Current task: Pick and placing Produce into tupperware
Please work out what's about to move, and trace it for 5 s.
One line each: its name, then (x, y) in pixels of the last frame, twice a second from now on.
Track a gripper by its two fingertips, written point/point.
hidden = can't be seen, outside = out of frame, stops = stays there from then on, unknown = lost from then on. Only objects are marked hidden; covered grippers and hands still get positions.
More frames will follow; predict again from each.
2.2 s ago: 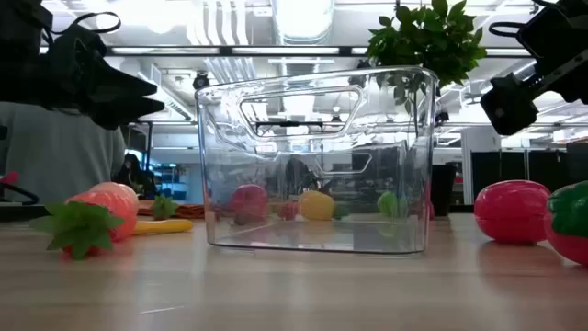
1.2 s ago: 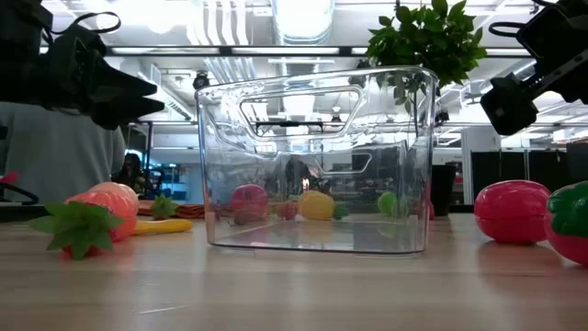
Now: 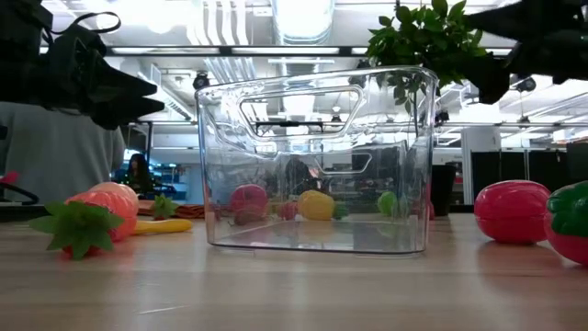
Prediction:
robot's left gripper: (162, 116)/(156, 105) (162, 116)/(156, 105) (165, 86)/(160, 69) (168, 101)/(164, 83) (171, 121)/(167, 109) (171, 119)/(168, 106) stops
robot's right gripper: (460, 19)/(442, 55) outside (419, 29)/(424, 54) (537, 66)/(560, 82) outside outside (555, 144)/(523, 133) outside/(578, 158) (561, 161)/outside (562, 161)/outside (549, 176)/outside

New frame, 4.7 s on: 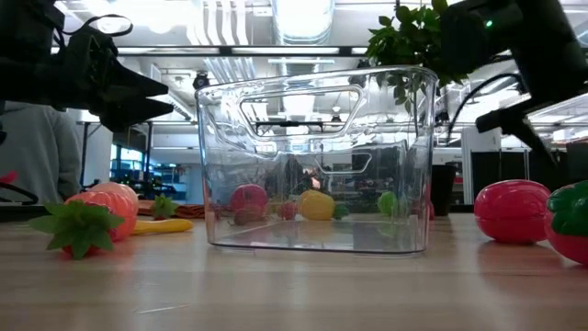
clear plastic bin: (317, 160) (317, 160) (317, 160) (317, 160) (317, 160) (317, 160) (321, 160) (341, 161) (362, 162) (369, 162) (372, 162)
robot's right gripper: (556, 170)/outside (546, 176)/outside (542, 178)/outside (536, 182)/(575, 167) (496, 159)/(511, 163) (578, 167)/(559, 170) outside/(551, 168) outside/(582, 169) outside outside outside

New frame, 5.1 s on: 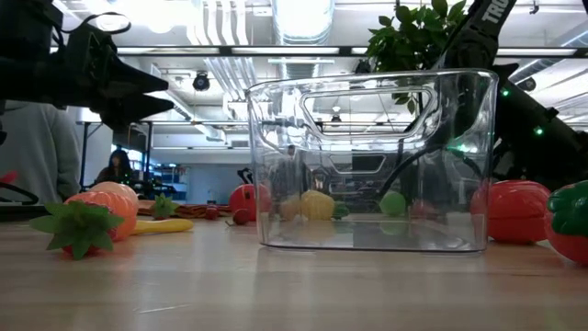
green toy watermelon: hidden hidden (508, 144) (389, 109) (339, 195) (309, 197) (323, 198) (314, 198) stops
robot's left gripper: (172, 113)/(168, 99) (172, 112)/(168, 98) (172, 112)/(168, 98) (172, 112)/(168, 98) (172, 113)/(168, 99) (165, 113)/(158, 73) (149, 115)/(144, 67) (133, 77)/(107, 20) (148, 49)/(105, 10) (150, 116)/(125, 92) (143, 81)/(136, 27)
robot's right gripper: outside outside (493, 106)/(497, 123) (386, 90)/(399, 116) (331, 66)/(361, 100) outside/(372, 27) outside outside outside outside outside

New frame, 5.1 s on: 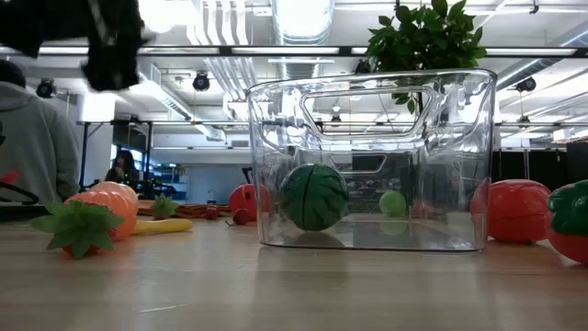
robot's left gripper: (156, 31)/outside (130, 50)/(121, 8) (108, 121)/(107, 118) (100, 156)/(90, 170) (50, 187)/(24, 202) (70, 201)/(50, 215) (59, 214)/(39, 227) (63, 220)/(52, 227) (61, 221)/(54, 225) (109, 184)/(104, 185) outside

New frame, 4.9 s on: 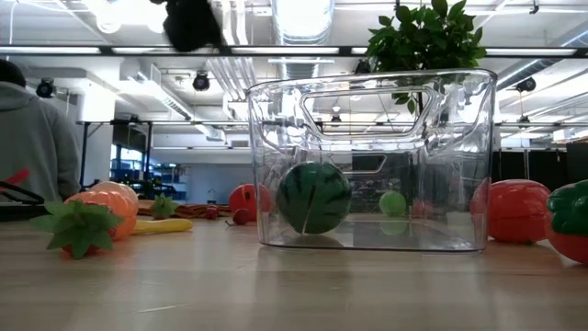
small dark round fruit: hidden (297, 10) (333, 162) (356, 222) stops
robot's left gripper: (226, 44)/(224, 33) (311, 23)/(306, 9) (341, 82)/(342, 58) (233, 90)/(220, 65) (156, 96)/(139, 71) (132, 90)/(117, 61) (132, 91)/(117, 62) (125, 104)/(109, 79) stops
robot's right gripper: outside outside outside outside outside outside outside outside (569, 232)/outside outside outside

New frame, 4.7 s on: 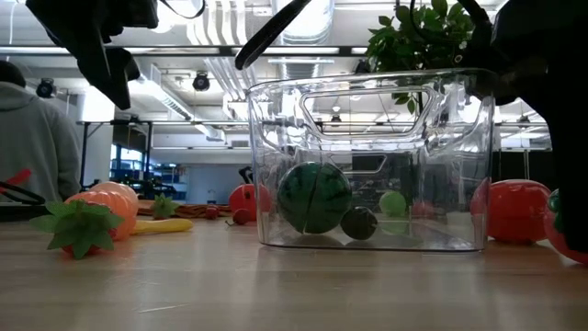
red toy tomato with green top: (584, 223) hidden hidden (413, 25) (431, 155) (440, 209) stops
peach-coloured round toy fruit: (113, 205) (113, 205) (113, 205) (113, 205) (113, 205) (113, 205) (119, 205) (127, 205) (130, 197) (176, 115) (271, 55)
robot's left gripper: (126, 105)/(107, 80) (125, 105)/(106, 80) (125, 105)/(106, 80) (131, 101)/(113, 74) (129, 105)/(110, 79) (128, 139)/(91, 128) (136, 187)/(101, 196) (134, 209)/(97, 221) (137, 214)/(106, 224) (192, 127)/(170, 122) (289, 70)/(276, 53)
robot's right gripper: (586, 248)/outside outside outside (398, 30)/(430, 54) (444, 36)/(495, 61) outside outside outside outside outside outside

